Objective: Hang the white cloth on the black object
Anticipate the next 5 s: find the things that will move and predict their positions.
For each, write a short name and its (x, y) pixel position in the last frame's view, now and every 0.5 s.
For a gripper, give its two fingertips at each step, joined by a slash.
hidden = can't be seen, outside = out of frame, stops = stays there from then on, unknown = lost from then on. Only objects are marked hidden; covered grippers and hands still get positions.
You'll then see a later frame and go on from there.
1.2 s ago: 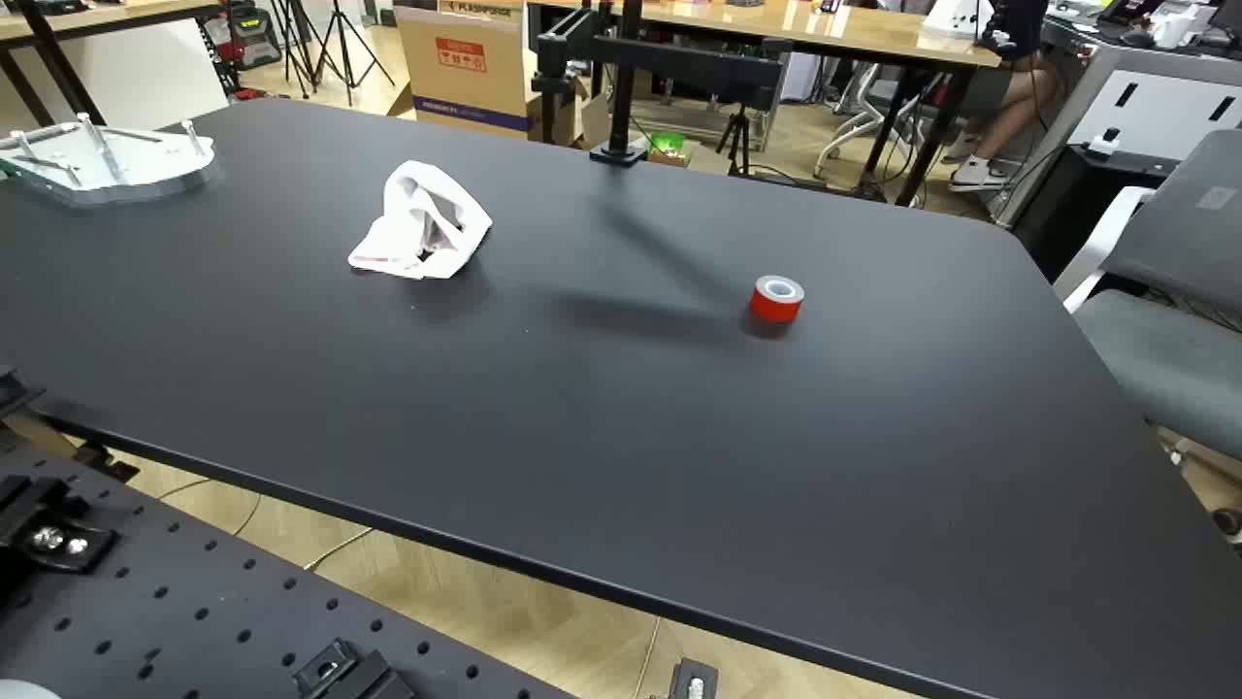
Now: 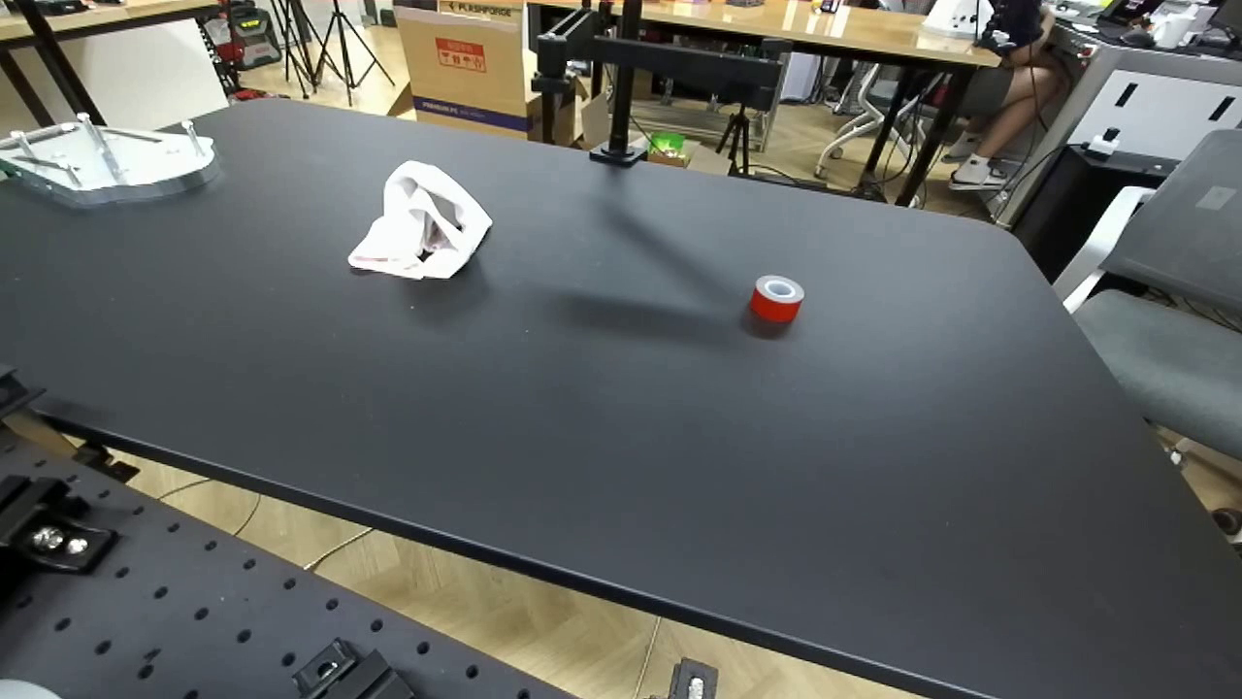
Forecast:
white cloth: (421, 225) (421, 225) (421, 225) (421, 225) (421, 225) (421, 225) (421, 225) (424, 219) (445, 155) (475, 66) (493, 8)
gripper: outside (505, 44)/(424, 19) (452, 103)/(394, 77) (456, 149)/(405, 122) (432, 167)/(383, 141) (430, 179)/(386, 151) (423, 193)/(393, 171) (422, 188)/(414, 181) (441, 117)/(439, 116) outside outside

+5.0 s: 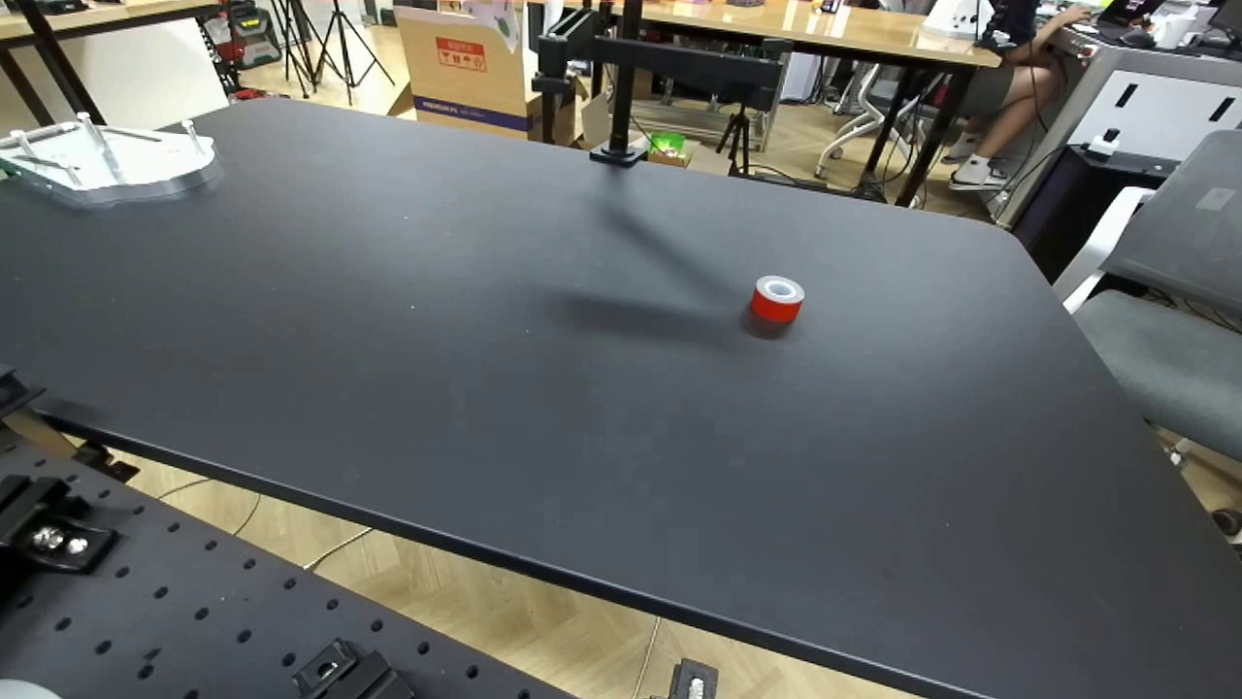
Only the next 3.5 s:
white cloth: (493, 8) (562, 6) (580, 10) (565, 14) (556, 24) (558, 41) (557, 59) (557, 67)
gripper: outside outside outside outside outside outside outside (561, 16)/(552, 12)

